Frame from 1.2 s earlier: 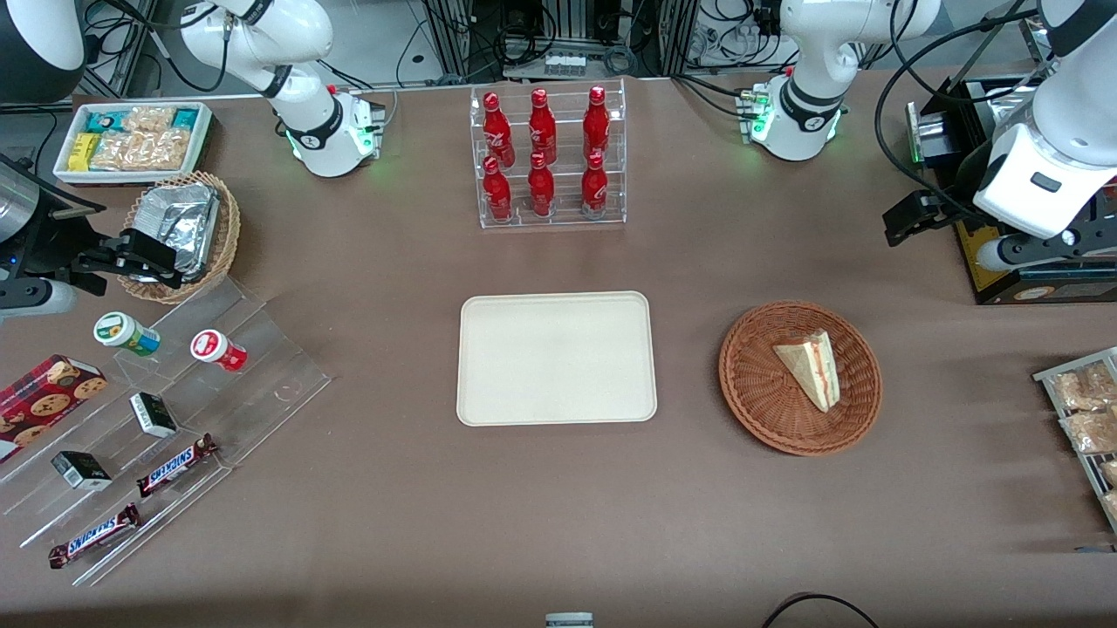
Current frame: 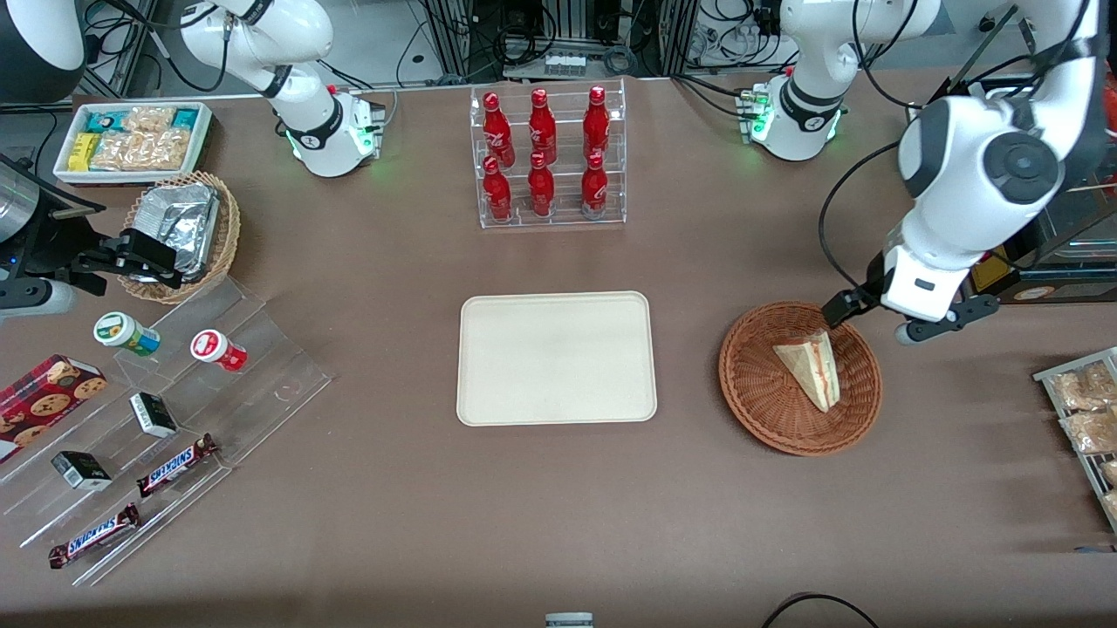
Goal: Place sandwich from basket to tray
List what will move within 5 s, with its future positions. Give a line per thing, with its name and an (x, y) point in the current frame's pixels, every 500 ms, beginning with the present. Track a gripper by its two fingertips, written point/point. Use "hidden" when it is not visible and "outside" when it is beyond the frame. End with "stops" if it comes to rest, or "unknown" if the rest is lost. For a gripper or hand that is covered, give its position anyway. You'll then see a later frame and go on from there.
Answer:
triangular sandwich: (810, 368) (810, 368) (810, 368) (812, 368) (820, 366) (796, 355) (757, 345) (682, 341) (639, 344) (619, 353) (606, 354)
gripper: (833, 323)/(883, 304) (814, 343)/(855, 318) (800, 359)/(839, 335) (798, 353)/(823, 338) (813, 346)/(824, 339) (814, 325)/(822, 322) (750, 310)/(759, 308) (678, 306)/(686, 304) (640, 311)/(649, 310) (617, 326)/(625, 325) (606, 326)/(614, 325)

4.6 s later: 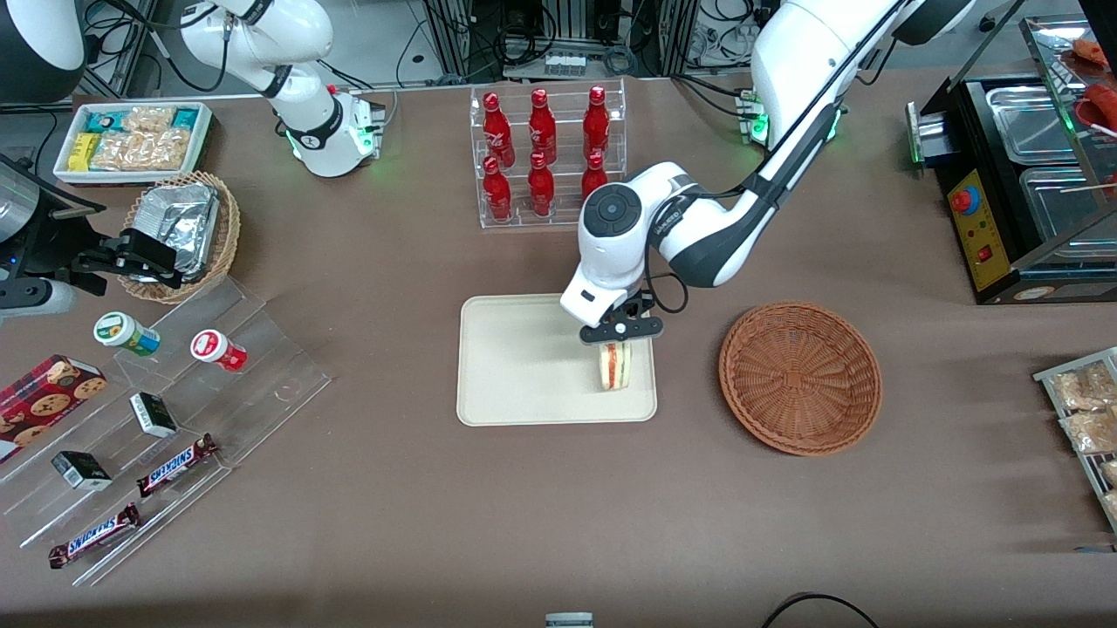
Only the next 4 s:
gripper: (611, 325)/(618, 324) (604, 326)/(611, 325) (598, 327)/(607, 326) (580, 329)/(620, 326) (580, 328)/(630, 322) (609, 320)/(665, 308) (664, 316)/(726, 304) (764, 325)/(831, 314) (884, 288)/(954, 281)

